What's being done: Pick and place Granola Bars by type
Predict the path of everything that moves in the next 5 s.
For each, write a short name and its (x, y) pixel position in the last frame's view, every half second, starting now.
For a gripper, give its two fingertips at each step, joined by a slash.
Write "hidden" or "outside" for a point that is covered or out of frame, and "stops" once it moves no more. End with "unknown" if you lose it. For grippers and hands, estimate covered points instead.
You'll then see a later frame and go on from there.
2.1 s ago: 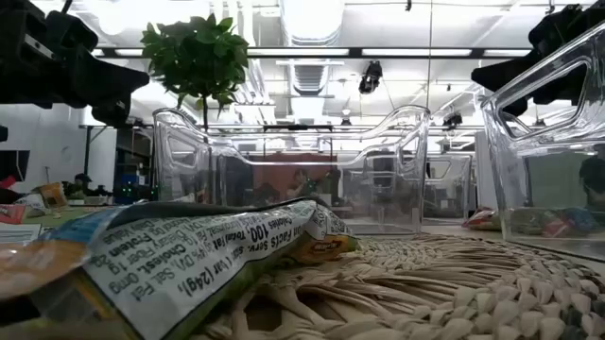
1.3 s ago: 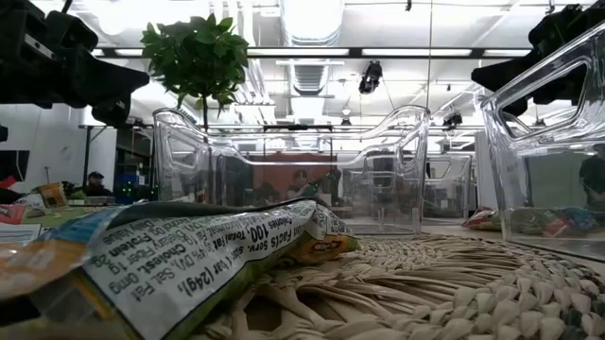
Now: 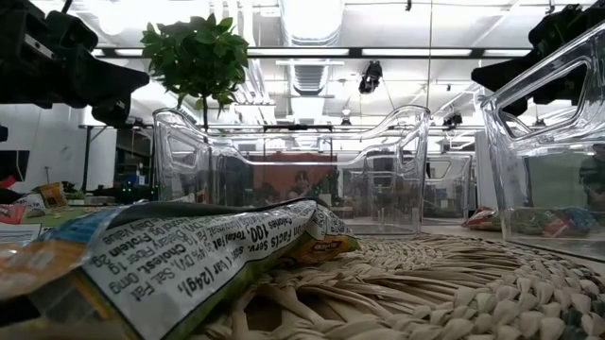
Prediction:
robot's right gripper: (470, 76)/(470, 77) (469, 82)/(469, 82) (469, 83)/(469, 84) (469, 80)/(469, 80) (469, 81)/(468, 81) (475, 33)/(475, 34) outside/(453, 5) outside (447, 20)/(455, 30) (465, 83)/(478, 84) (489, 120)/(501, 117)

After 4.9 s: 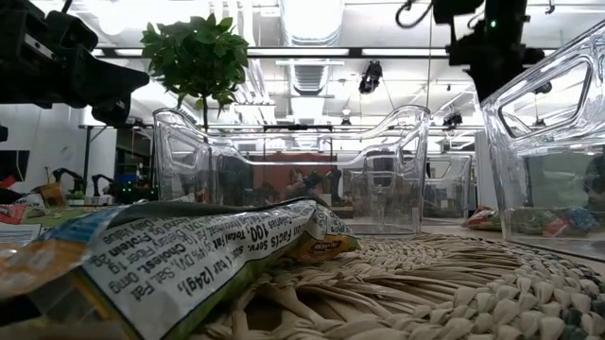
blue granola bar: (531, 218) (531, 218) (531, 218) (531, 218) (531, 218) (531, 218) (524, 206) (498, 162) (471, 118) (439, 113) (411, 136)
robot's right gripper: (484, 113)/(497, 111) (498, 151)/(505, 146) (527, 183)/(533, 176) (531, 197)/(541, 191) (533, 213)/(544, 206) (536, 221)/(547, 216) (532, 205)/(532, 205) (524, 147)/(524, 147) (484, 103)/(484, 103) (450, 115)/(450, 115) (409, 138)/(409, 138)

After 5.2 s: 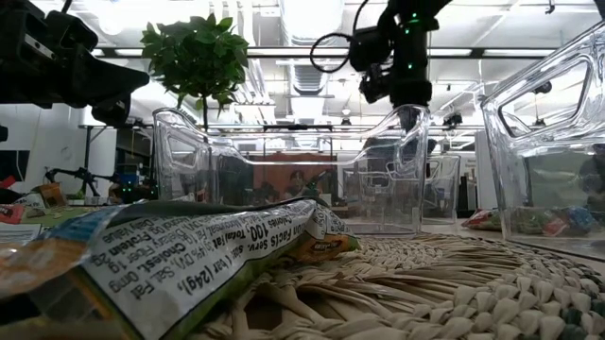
blue granola bar: (401, 146) (406, 174) (412, 195) (407, 207) (406, 212) stops
robot's right gripper: (409, 148)/(409, 148) (413, 176)/(413, 176) (420, 198)/(420, 198) (409, 193)/(409, 193) (410, 169)/(409, 169) (379, 121)/(376, 121) (372, 93)/(365, 95) (338, 125)/(329, 121) (292, 148)/(287, 143) (281, 173)/(275, 169) (280, 195)/(274, 191)

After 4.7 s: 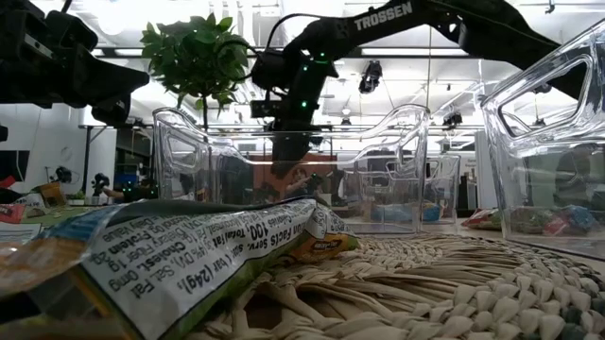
silver granola bar: hidden hidden hidden hidden hidden hidden hidden (315, 202) (318, 189) hidden hidden
robot's right gripper: (278, 179)/(273, 175) (282, 202)/(276, 199) (283, 210)/(278, 205) (286, 210)/(282, 206) (291, 211)/(287, 207) (300, 215)/(296, 210) (296, 211)/(296, 211) (307, 208)/(307, 208) (312, 172)/(312, 172) (311, 157)/(311, 157) (309, 158)/(309, 158)

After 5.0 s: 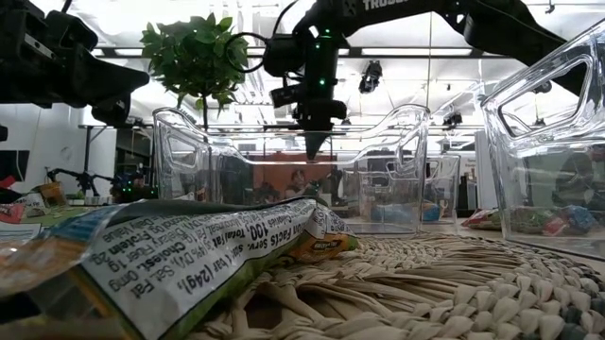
clear plastic bin: (402, 189) (402, 189) (402, 189) (402, 189) (402, 189) (402, 189) (418, 189) (426, 189) stops
robot's right gripper: (309, 158)/(309, 158) (317, 148)/(317, 148) (326, 141)/(326, 141) (327, 143)/(326, 143) (323, 157)/(310, 151) (322, 184)/(307, 177) (310, 184)/(297, 176) (314, 177)/(300, 170) (307, 162)/(293, 156) (282, 175)/(271, 170) (294, 189)/(283, 185)

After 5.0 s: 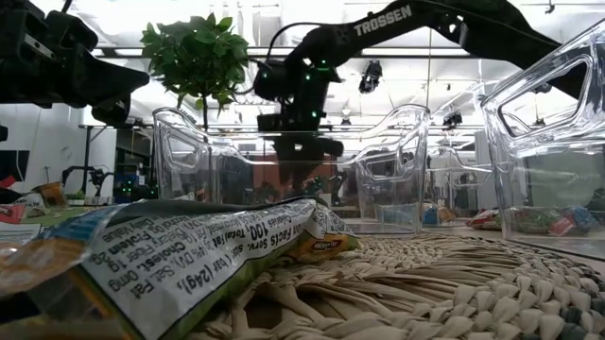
silver granola bar: hidden hidden hidden hidden (305, 178) (322, 155) (347, 129) (377, 123) (402, 145) (414, 173) (421, 194)
robot's right gripper: (294, 189)/(283, 185) (309, 212)/(298, 207) (310, 216)/(301, 212) (306, 214)/(306, 214) (293, 180)/(293, 180) (314, 152)/(314, 152) (339, 121)/(339, 121) (360, 120)/(360, 120) (392, 147)/(392, 147) (405, 178)/(405, 178) (412, 201)/(413, 201)

